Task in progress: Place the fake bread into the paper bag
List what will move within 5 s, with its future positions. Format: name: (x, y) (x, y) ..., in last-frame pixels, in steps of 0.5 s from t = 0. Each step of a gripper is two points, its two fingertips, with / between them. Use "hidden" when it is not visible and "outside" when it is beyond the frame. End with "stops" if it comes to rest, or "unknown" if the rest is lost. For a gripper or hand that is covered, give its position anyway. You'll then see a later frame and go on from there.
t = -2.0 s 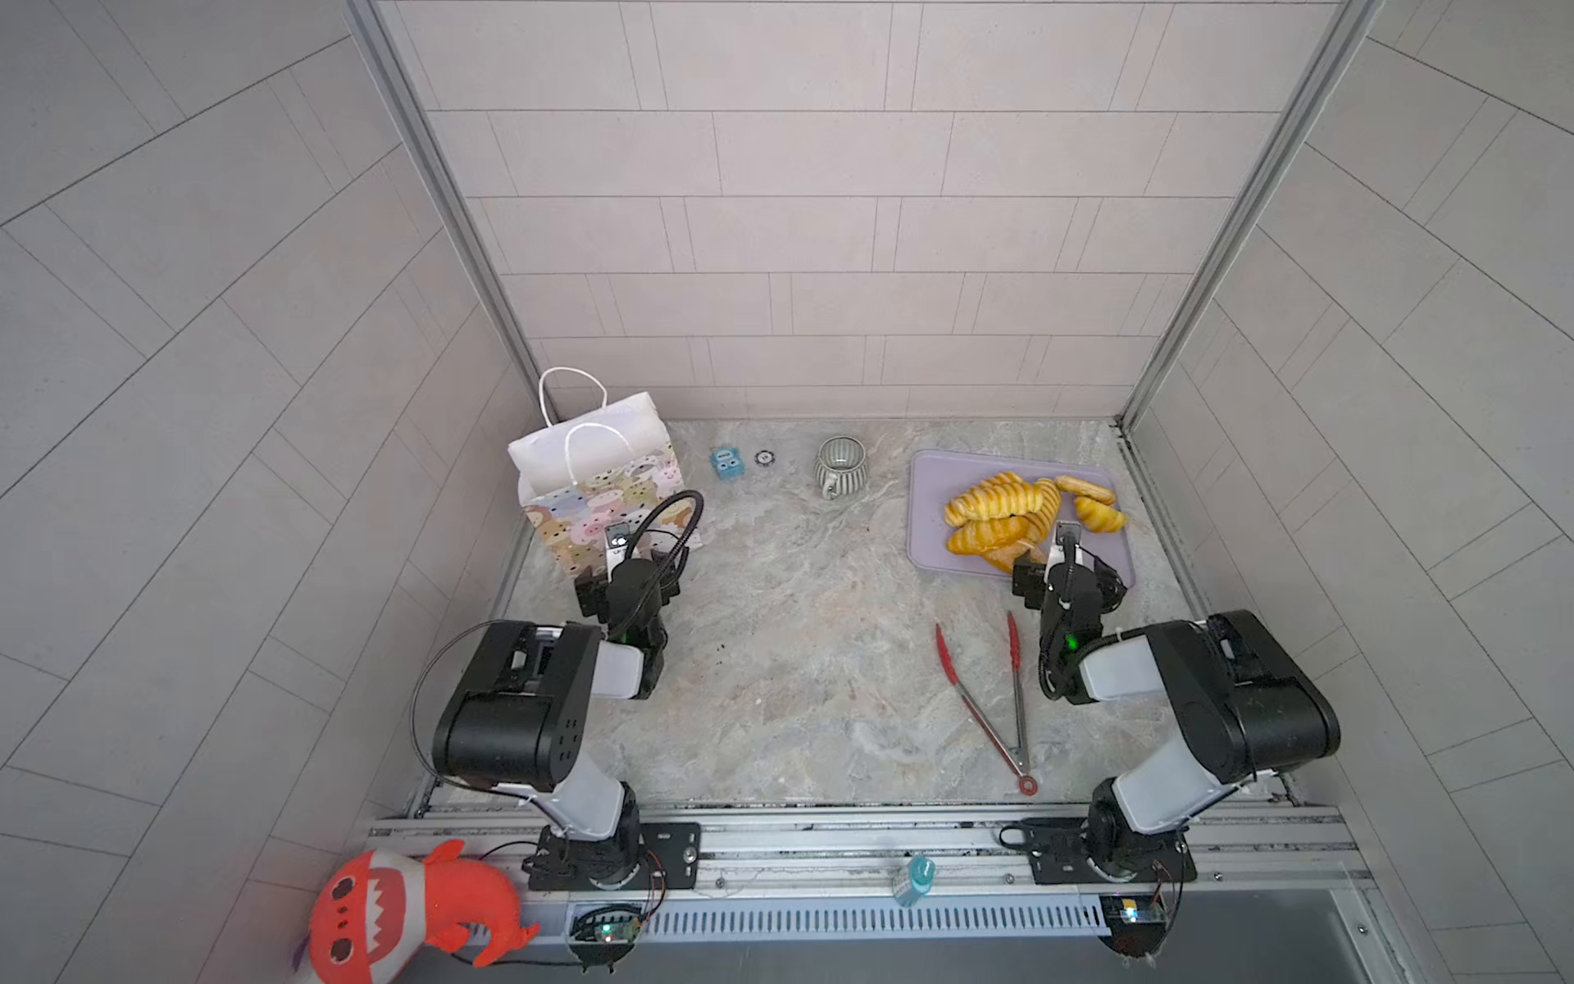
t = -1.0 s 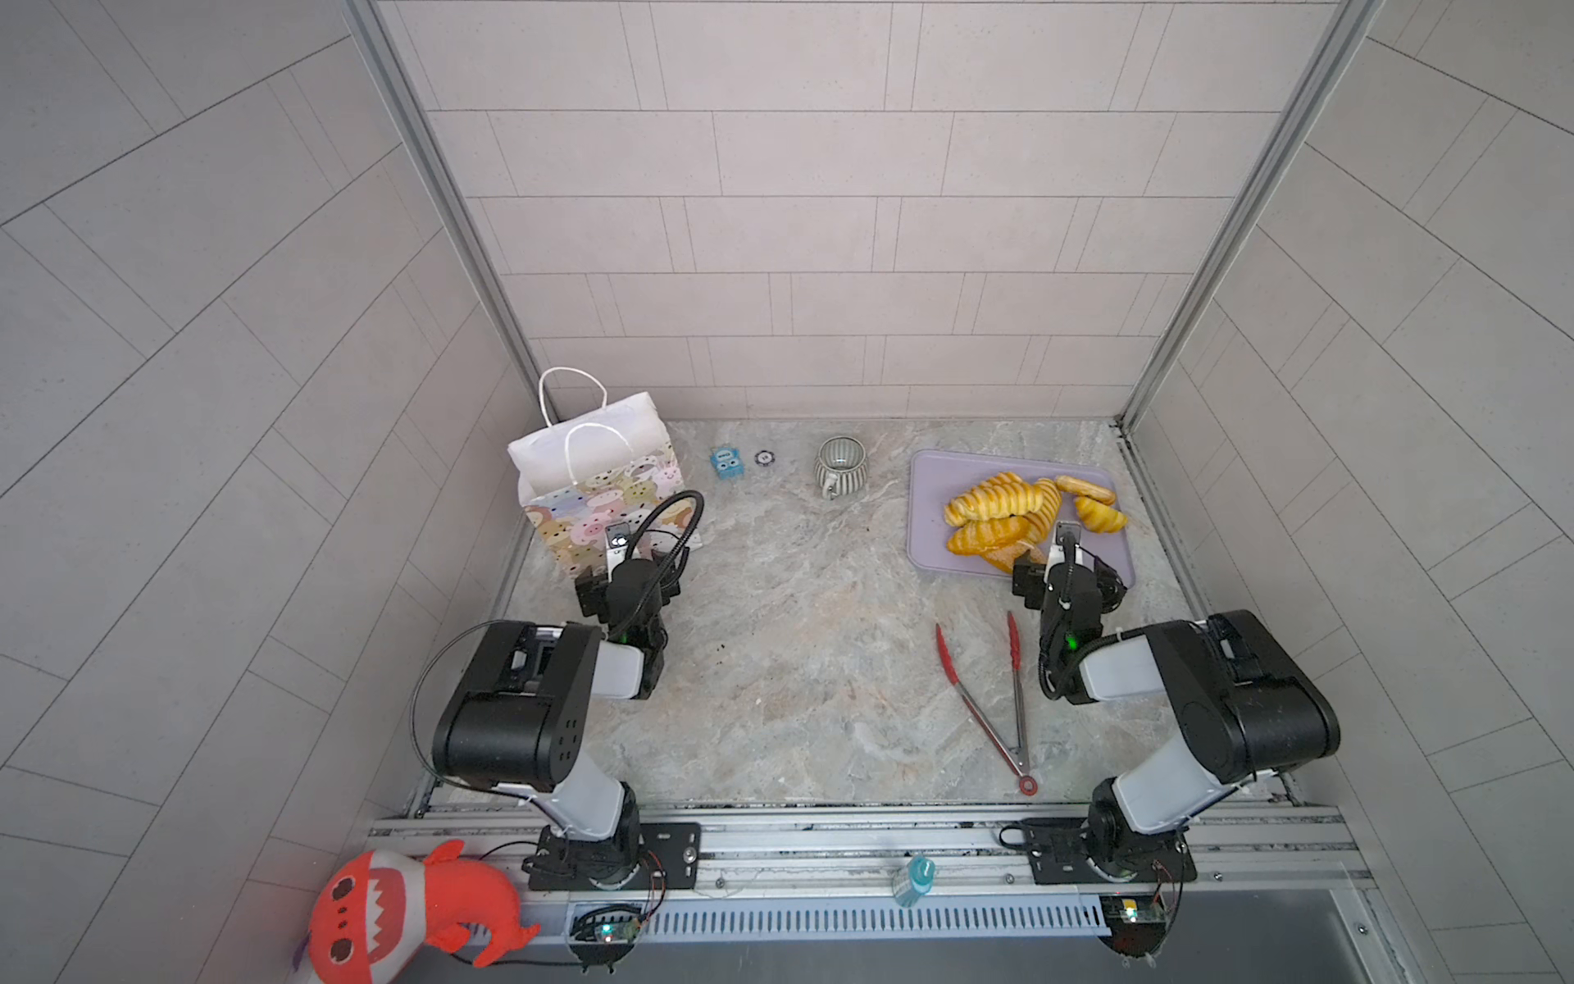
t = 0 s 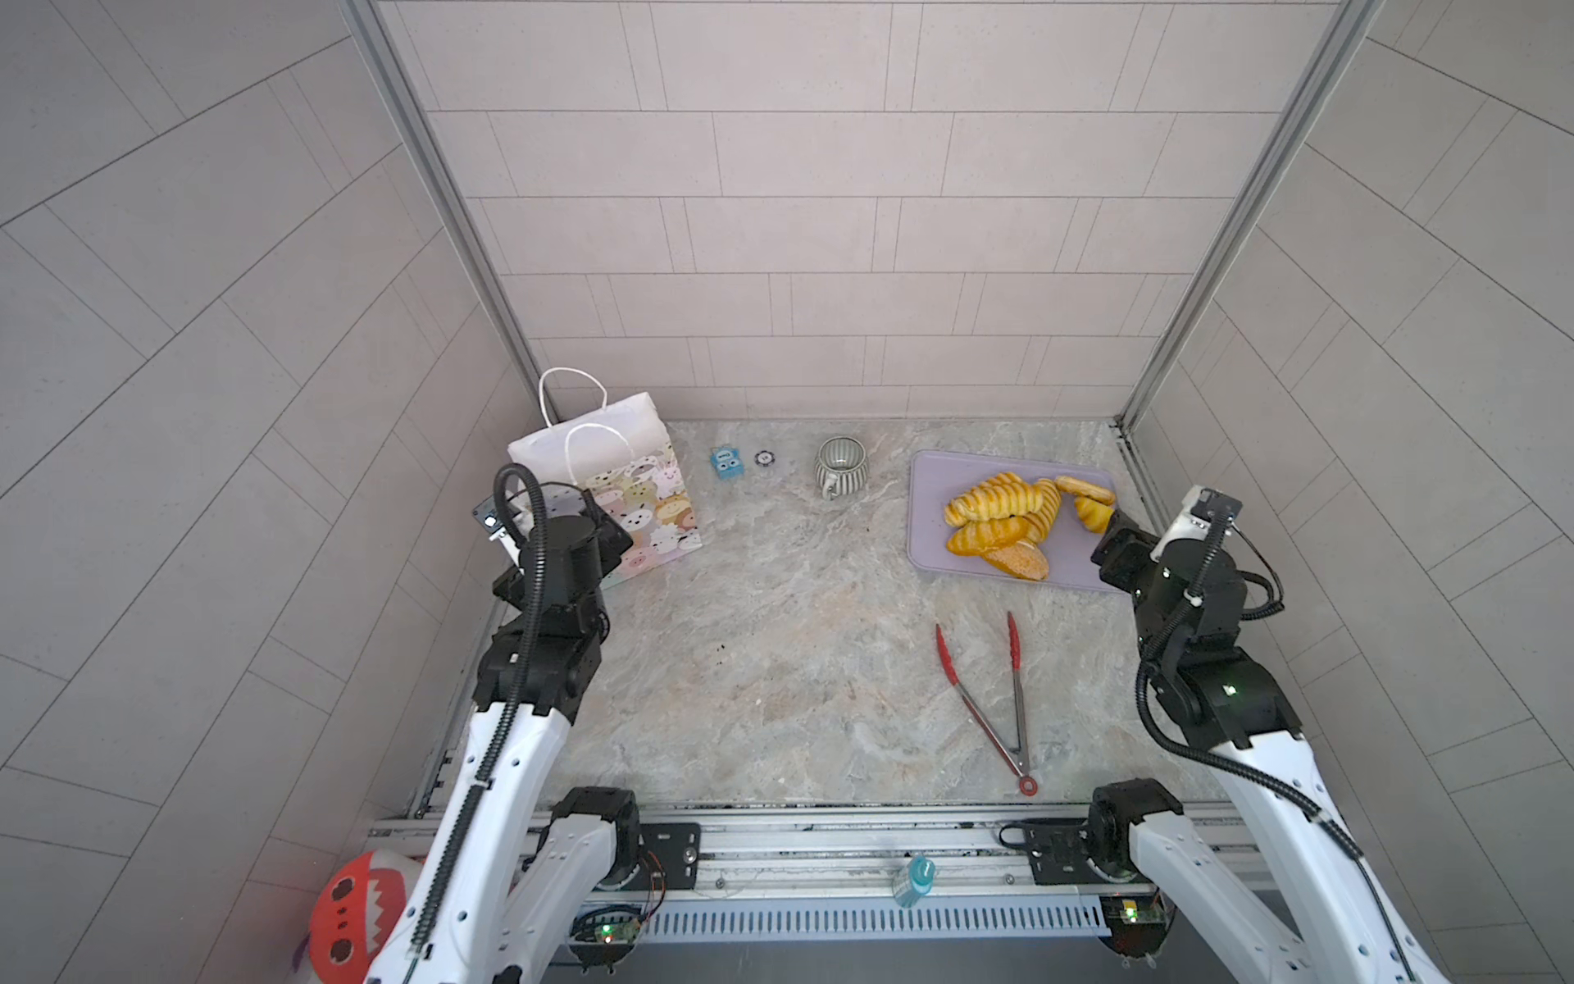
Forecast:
patterned paper bag: (605, 492) (605, 492) (605, 492) (605, 492) (613, 499) (634, 510) (705, 547) (792, 598) (804, 600) stops
left gripper: (590, 512)/(610, 522) (562, 444)/(579, 462) (529, 431)/(548, 449) (525, 455)/(541, 471) (536, 474)/(549, 483) (559, 483)/(570, 491) (628, 510)/(636, 518) (723, 527)/(727, 542) (731, 512)/(729, 544) (693, 563)/(694, 596) (705, 633)/(714, 664)
right gripper: (1097, 551)/(1117, 526) (1035, 524)/(1049, 508) (991, 515)/(1003, 503) (963, 521)/(975, 509) (954, 522)/(966, 509) (959, 516)/(970, 504) (951, 521)/(963, 508) (955, 555)/(965, 541) (942, 592)/(952, 578) (919, 609)/(928, 596) (914, 588)/(921, 572)

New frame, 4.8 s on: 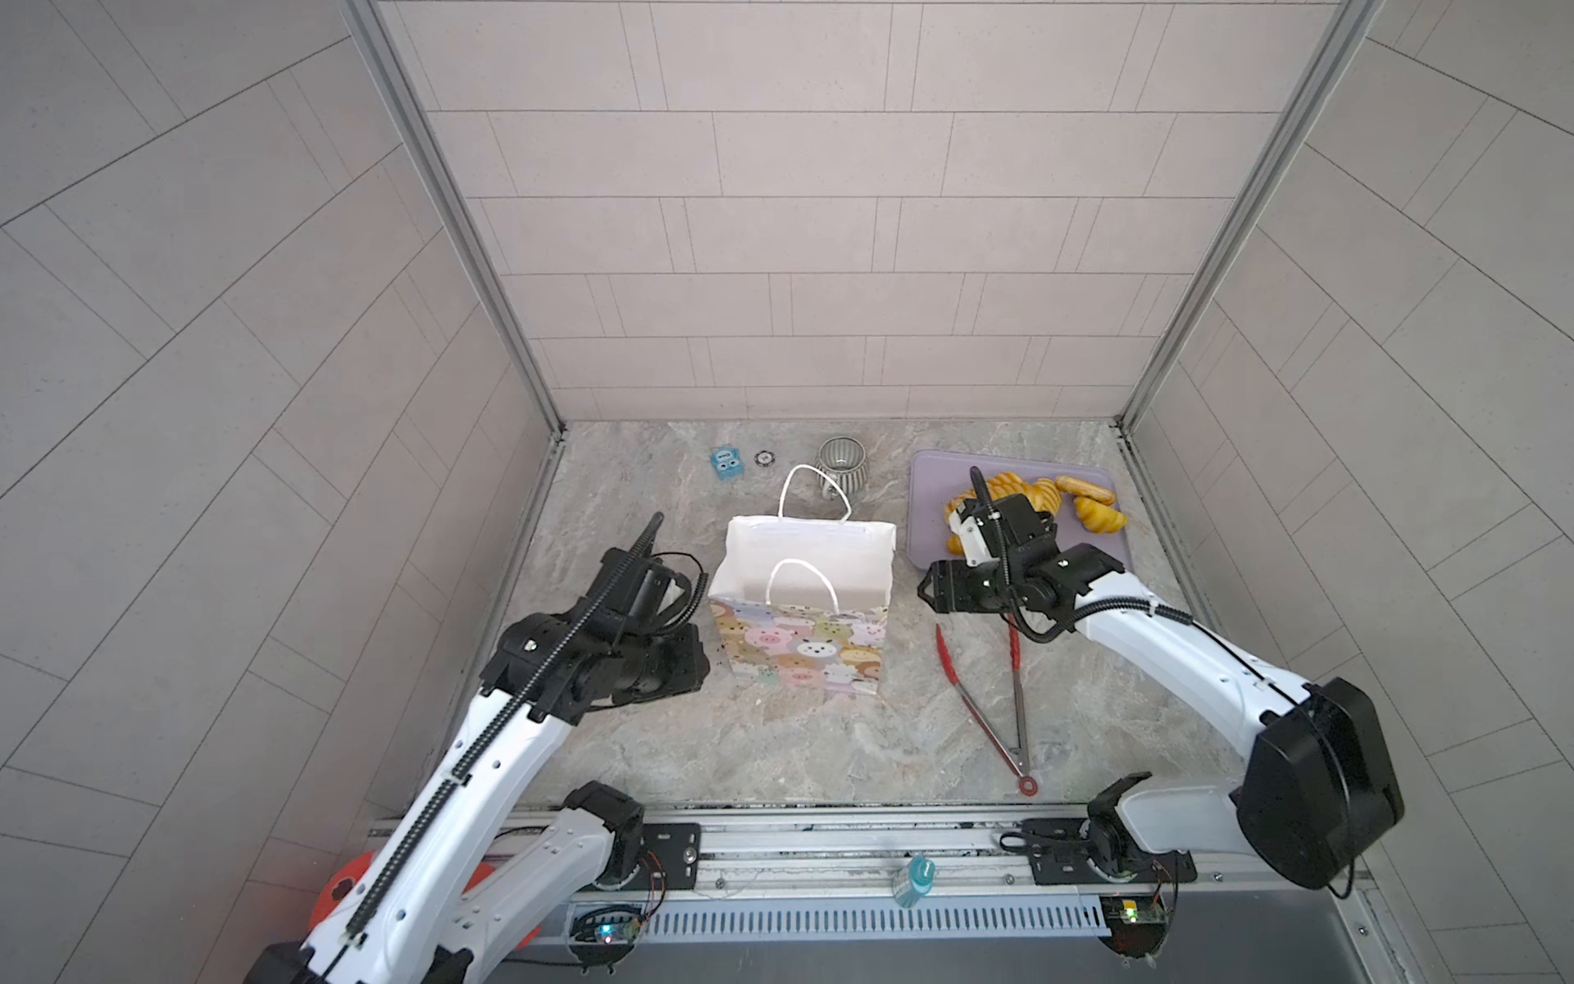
patterned paper bag: (804, 600) (810, 595) (817, 586) stops
red-tipped tongs: (994, 701) (994, 701) (994, 701) (994, 701) (994, 701) (994, 701) (994, 701) (994, 701) (978, 690) (964, 679) (964, 679)
left gripper: (698, 640)/(706, 672) (715, 623)/(726, 652) (731, 597)/(743, 622) (739, 547)/(749, 567) (733, 504)/(743, 526) (702, 515)/(715, 542) (686, 578)/(698, 605) (686, 588)/(700, 615) stops
right gripper: (917, 593)/(925, 578) (909, 580)/(915, 564) (904, 578)/(909, 560) (904, 604)/(909, 585) (898, 617)/(903, 600) (980, 624)/(985, 600) (983, 687)/(992, 664) (975, 722)/(998, 708) (956, 705)/(988, 697) (939, 684)/(979, 679) (936, 688)/(982, 683)

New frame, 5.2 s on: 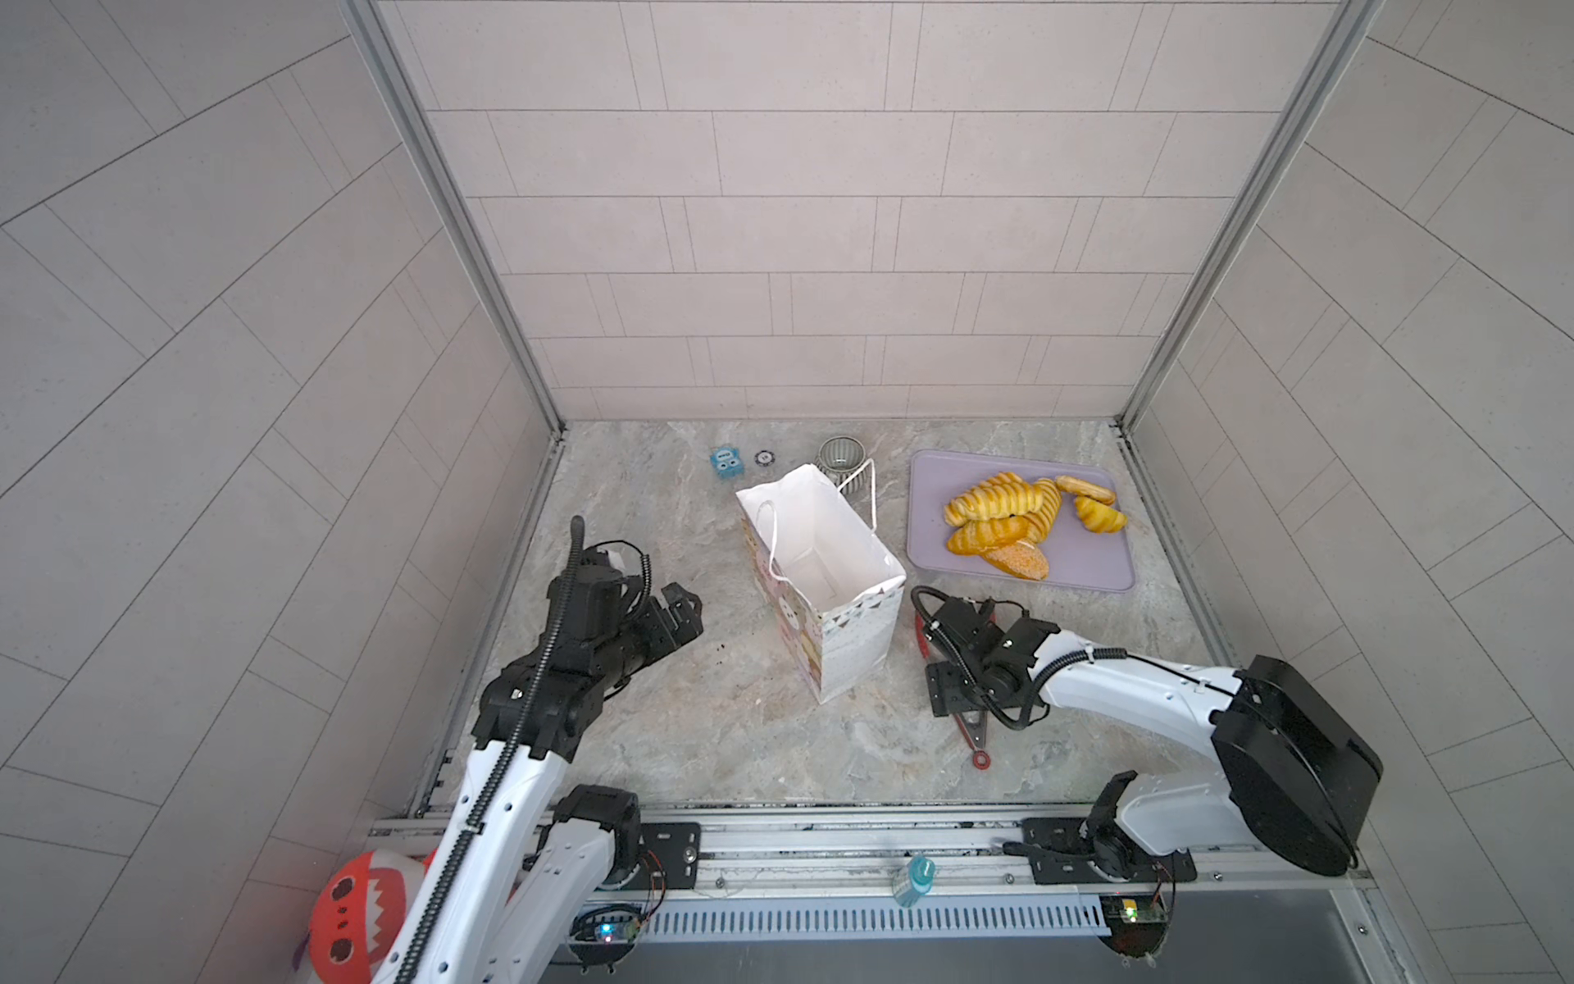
patterned paper bag: (824, 578) (824, 578) (824, 578) (824, 578) (824, 578) (824, 578) (823, 578) (815, 577) (797, 573) stops
red-tipped tongs: (964, 679) (959, 674) (971, 658) (1000, 627) (1027, 579) (1040, 546) (1050, 554) (1060, 552) (1062, 534) (1059, 524) (1056, 514)
left gripper: (689, 595)/(703, 622) (689, 598)/(703, 625) (689, 594)/(703, 621) (692, 579)/(703, 606) (718, 568)/(724, 593) (788, 594)/(791, 618) (804, 560)/(805, 586) (780, 556)/(784, 566) (756, 548)/(759, 558) (743, 546)/(745, 556) (743, 548)/(745, 558)
right gripper: (935, 694)/(984, 689) (936, 688)/(976, 683) (957, 672)/(984, 666) (987, 644)/(1014, 634) (1010, 594)/(1040, 584) (1025, 562)/(1055, 553) (1033, 568)/(1064, 558) (1044, 564)/(1072, 554) (1048, 544)/(1072, 534) (1047, 531)/(1069, 522) (1046, 519)/(1068, 509)

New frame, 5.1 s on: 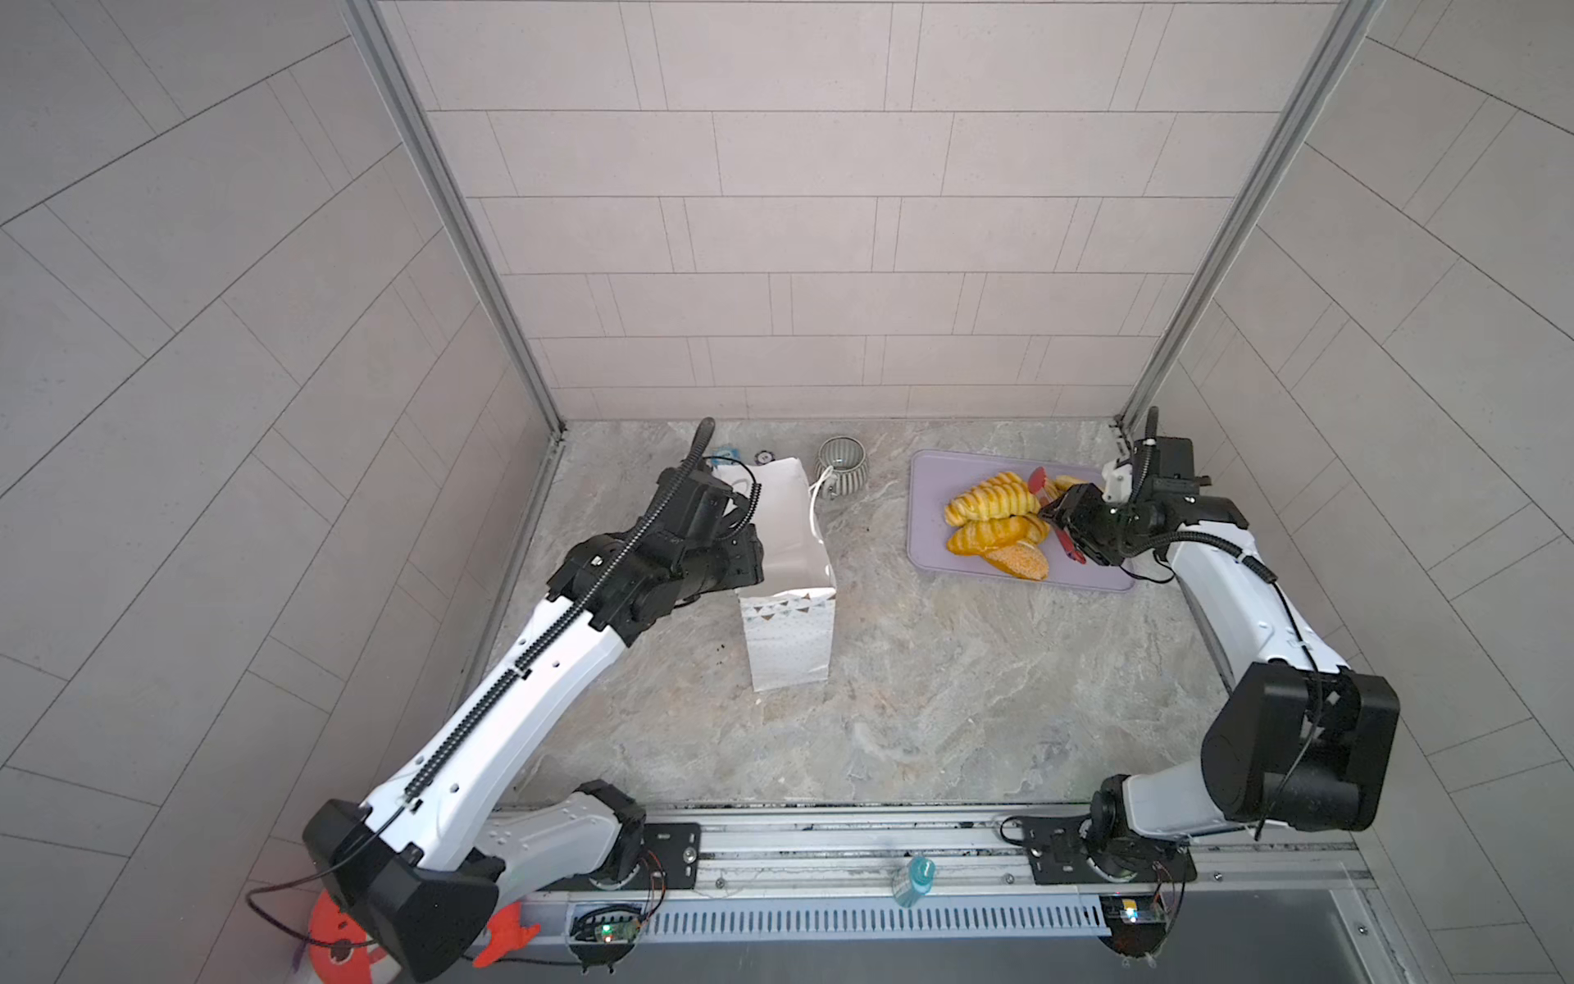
red-tipped tongs: (1055, 512) (1050, 504) (1045, 512) (1046, 511) (1052, 502) (1062, 475) (1068, 429) (1008, 410) (936, 439) (866, 478) (863, 496)
long ridged bread: (1003, 502) (1003, 502) (1001, 502) (1000, 501) (1000, 493) (1005, 469) (1006, 417) (932, 391) (864, 428) (802, 479) (809, 503)
right gripper: (1045, 517)/(1067, 507) (1040, 512)/(1062, 502) (1038, 517)/(1060, 507) (1039, 517)/(1059, 507) (1047, 514)/(1064, 504) (1057, 494)/(1072, 484) (1064, 456)/(1081, 446) (1007, 437)/(1029, 427) (938, 465)/(959, 453) (871, 503)/(890, 488) (871, 522)/(888, 508)

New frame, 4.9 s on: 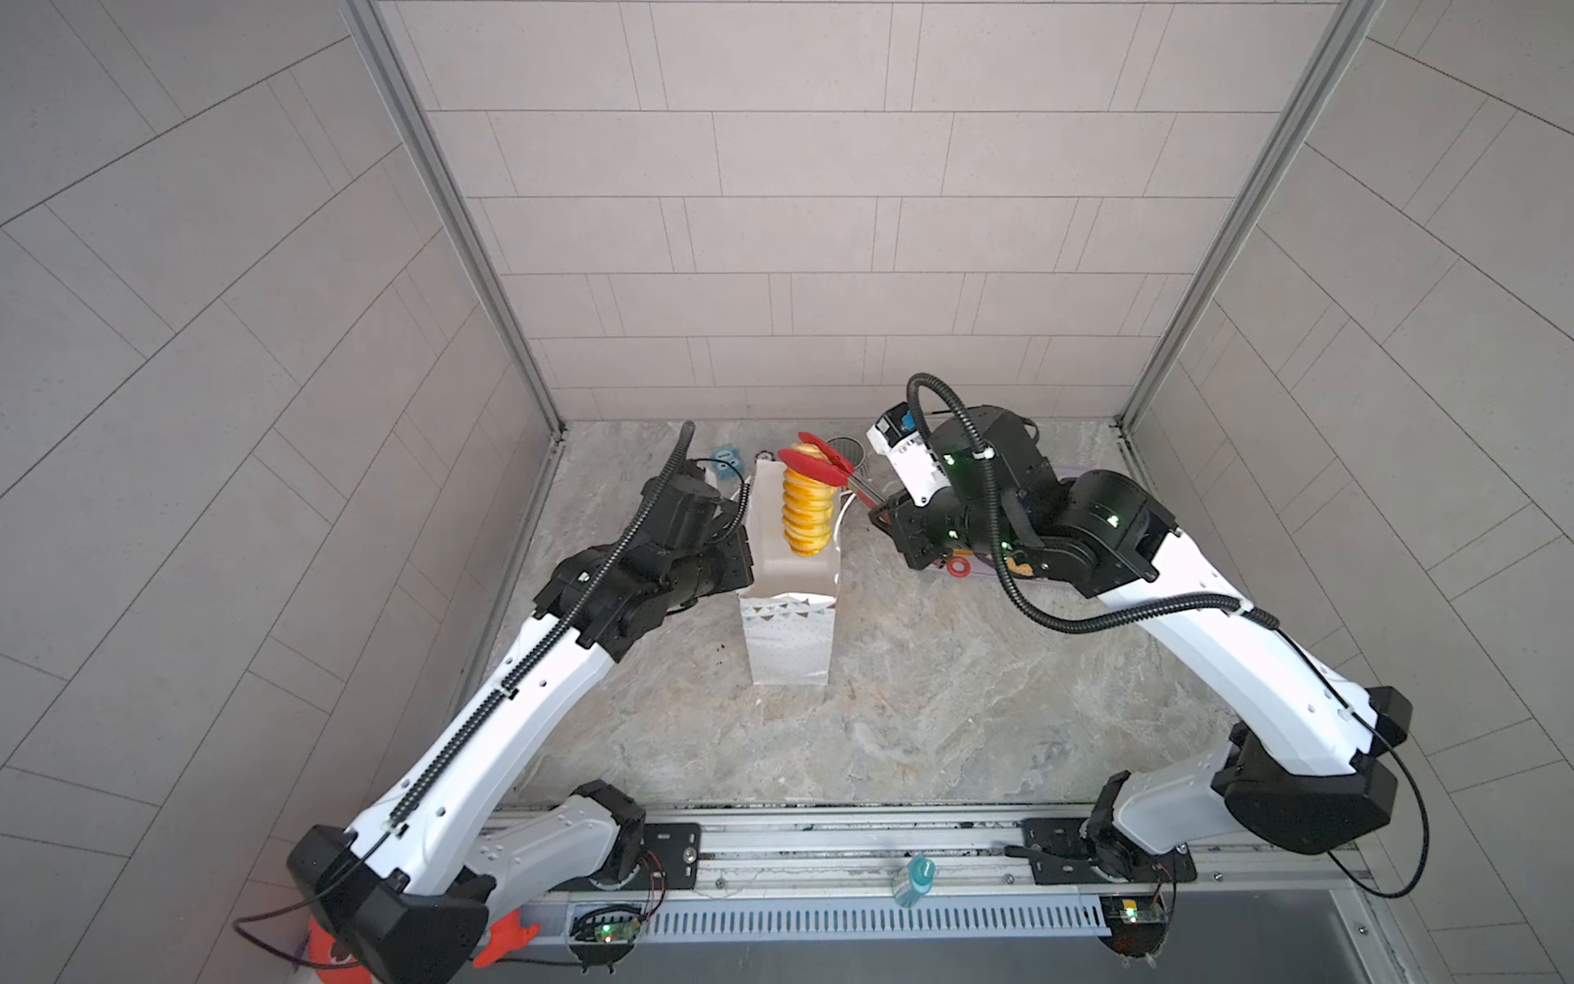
red-tipped tongs: (863, 492) (865, 503) (871, 495) (908, 470) (1022, 445) (1054, 506) (1061, 536) (1054, 547) (1045, 554) stops
long ridged bread: (809, 499) (811, 528) (814, 561) hidden hidden hidden hidden hidden hidden hidden hidden
right gripper: (871, 519)/(888, 504) (866, 529)/(889, 512) (861, 525)/(892, 504) (896, 501)/(926, 484) (1003, 470)/(1036, 460) (1038, 518)/(1065, 508) (1044, 543)/(1071, 533) (1037, 552)/(1064, 542) (1030, 559)/(1057, 549) stops

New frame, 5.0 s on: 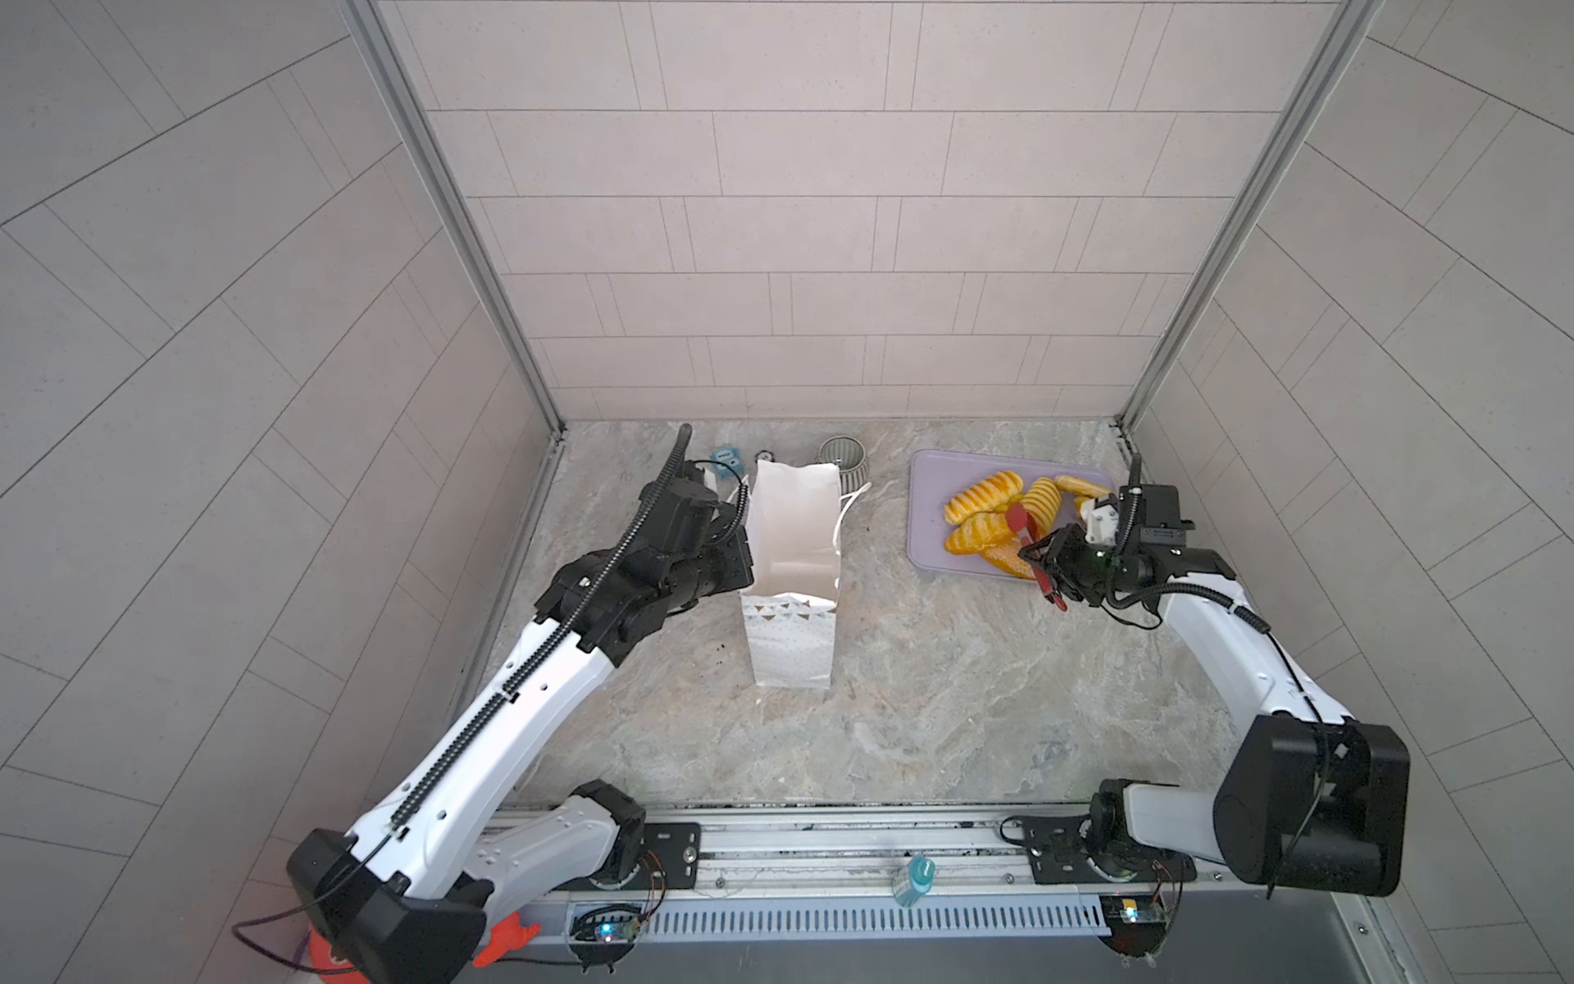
red-tipped tongs: (1038, 553) (1038, 531) (1047, 492) (1013, 449) (974, 436) (911, 473) (881, 502) (875, 512) (911, 495) (969, 467) (1032, 454)
golden striped bread roll: (986, 531) (981, 517) (984, 470) (935, 419) (883, 402) (822, 450) (803, 490) (793, 541) (789, 569) stops
right gripper: (1026, 556)/(1045, 546) (1030, 546)/(1050, 536) (1040, 509)/(1059, 499) (1008, 472)/(1030, 462) (973, 463)/(996, 453) (911, 498)/(932, 486) (880, 528)/(901, 514) (868, 540)/(896, 521) (898, 524)/(931, 504) (953, 495)/(988, 480) (1012, 477)/(1046, 464)

